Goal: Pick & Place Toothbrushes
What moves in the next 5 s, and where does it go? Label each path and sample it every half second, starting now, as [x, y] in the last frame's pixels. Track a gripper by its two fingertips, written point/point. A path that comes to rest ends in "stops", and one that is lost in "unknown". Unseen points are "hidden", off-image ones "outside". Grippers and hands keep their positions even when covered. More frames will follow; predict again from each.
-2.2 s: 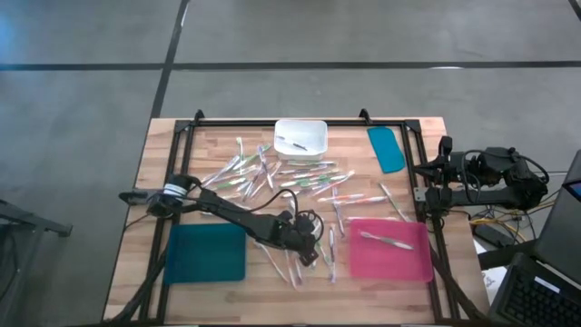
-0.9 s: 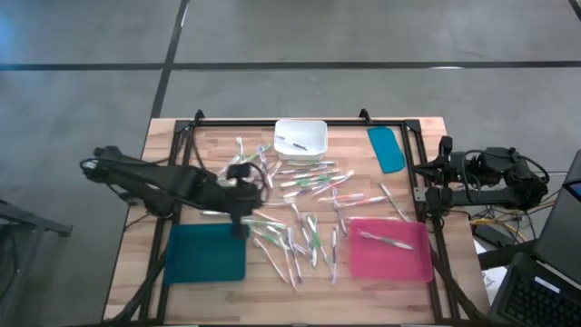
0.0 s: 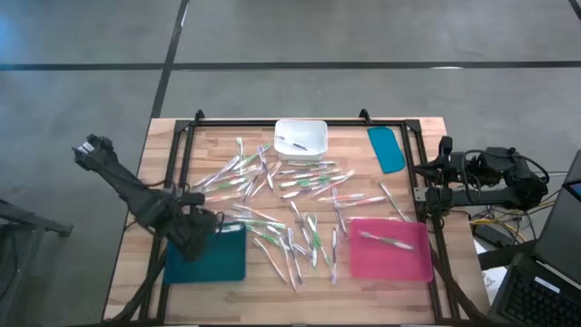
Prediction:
white toothbrush: [212, 231] [212, 244] [208, 243] stops
robot's left gripper: [209, 230]/[209, 232] [211, 243]/[211, 244] [208, 243]/[208, 245] [206, 239]/[207, 246] [211, 247]/[211, 254] [232, 192]/[236, 199] [252, 176]/[256, 182] [275, 150]/[279, 156] [272, 141]/[277, 146] [264, 136]/[269, 139] [264, 141]/[269, 143]
robot's right gripper: [409, 170]/[409, 170] [409, 170]/[409, 170] [409, 170]/[409, 170] [409, 170]/[409, 170] [409, 170]/[409, 170] [409, 170]/[409, 170] [409, 164]/[409, 164] [410, 158]/[410, 158] [387, 157]/[387, 157] [378, 151]/[378, 150] [367, 158]/[367, 158]

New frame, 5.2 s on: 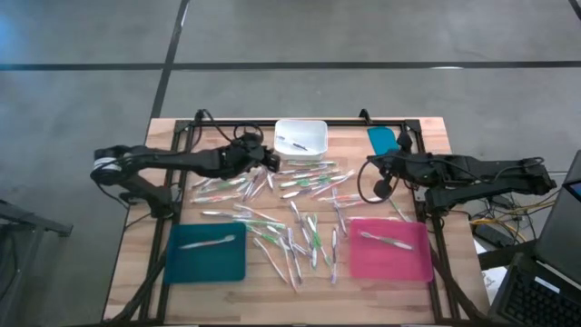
purple and white toothbrush: [307, 190] [307, 190] [307, 190] [307, 190] [307, 189] [307, 189] [310, 178] [318, 161] [326, 150] [326, 154] [326, 155]
robot's left gripper: [267, 147]/[274, 150] [275, 158]/[282, 164] [291, 178]/[294, 187] [298, 187]/[300, 196] [296, 191]/[298, 199] [296, 194]/[297, 197] [287, 186]/[287, 188] [317, 167]/[317, 169] [322, 152]/[322, 154] [324, 156]/[324, 158] [324, 158]/[324, 160]
robot's right gripper: [367, 158]/[367, 158] [368, 159]/[368, 159] [367, 159]/[367, 159] [367, 159]/[368, 159] [367, 159]/[368, 159] [367, 159]/[368, 159] [368, 160]/[368, 160] [364, 164]/[364, 163] [350, 167]/[351, 163] [335, 169]/[339, 159] [323, 162]/[328, 153]

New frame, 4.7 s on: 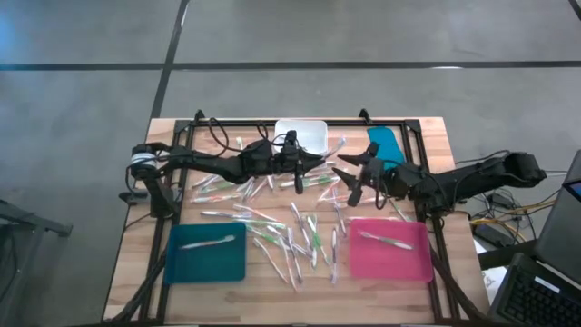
purple and white toothbrush: [326, 155] [326, 155] [324, 157] [318, 143] [311, 128] [297, 124] [296, 136] [297, 139] [298, 140] [300, 142] [301, 144]
robot's left gripper: [324, 158]/[324, 160] [324, 158]/[324, 160] [324, 160]/[324, 163] [305, 140]/[310, 153] [275, 124]/[283, 133] [263, 120]/[272, 129] stops
robot's right gripper: [331, 168]/[336, 156] [319, 160]/[323, 153] [321, 158]/[321, 157] [325, 148]/[325, 148] [312, 133]/[312, 133] [300, 131]/[300, 131] [300, 139]/[301, 139] [302, 144]/[303, 140] [293, 145]/[294, 139] [288, 145]/[288, 145] [288, 148]/[288, 148]

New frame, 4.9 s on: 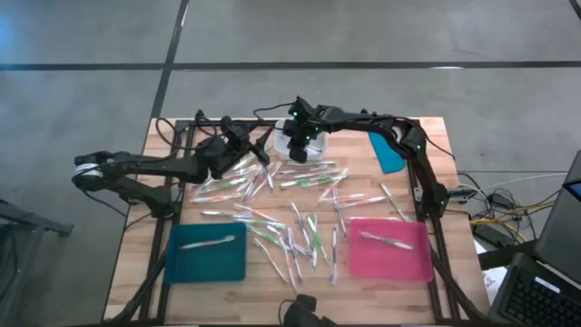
robot's right gripper: [287, 149]/[287, 148] [293, 141]/[293, 141] [296, 138]/[296, 138] [324, 135]/[324, 135] [348, 153]/[348, 153] [375, 159]/[375, 159] [383, 174]/[386, 172] [385, 186]/[391, 178] [380, 190]/[386, 181] [379, 190]/[383, 184] [379, 189]/[380, 187]

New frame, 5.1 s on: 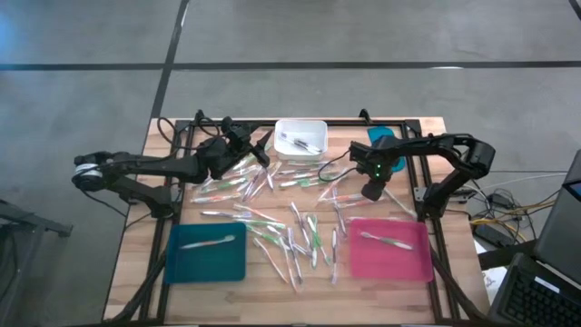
green and white toothbrush: [397, 201] [397, 199] [389, 191] [377, 177] [351, 166] [333, 174] [326, 188] [329, 186] stops
robot's left gripper: [263, 122]/[272, 130] [263, 122]/[272, 130] [263, 122]/[272, 130] [263, 122]/[272, 130] [266, 124]/[274, 132] [277, 134]/[282, 145] [298, 159]/[299, 171] [322, 171]/[320, 183] [334, 175]/[332, 187] [335, 182]/[332, 194] [335, 188]/[334, 192]
robot's right gripper: [378, 187]/[379, 186] [379, 187]/[379, 186] [370, 177]/[371, 177] [359, 155]/[359, 155] [340, 152]/[340, 151] [325, 168]/[325, 167] [322, 184]/[322, 183] [339, 177]/[339, 177] stops

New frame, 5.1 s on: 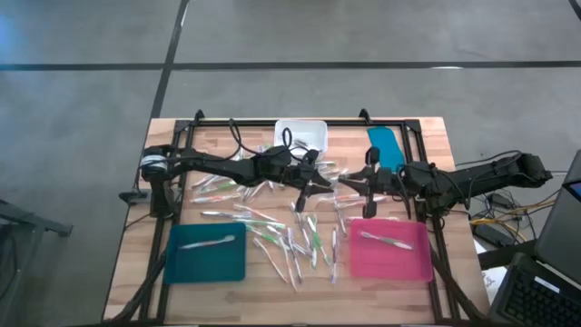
green and white toothbrush: [332, 185] [331, 186] [327, 191] [309, 189] [292, 194] [290, 208] [291, 212] [292, 213] stops
robot's left gripper: [334, 188]/[334, 191] [334, 189]/[334, 191] [329, 194]/[329, 196] [308, 189]/[308, 191] [289, 196]/[289, 197] [286, 211]/[287, 213] [291, 217]/[291, 218] [293, 216]/[293, 218] [293, 216]/[293, 218] [298, 212]/[297, 220] [303, 189]/[304, 205]
robot's right gripper: [339, 178]/[339, 177] [339, 183]/[339, 177] [342, 188]/[342, 174] [340, 192]/[340, 178] [330, 198]/[330, 186] [318, 215]/[317, 203] [314, 221]/[313, 210] [313, 218]/[313, 212] stops

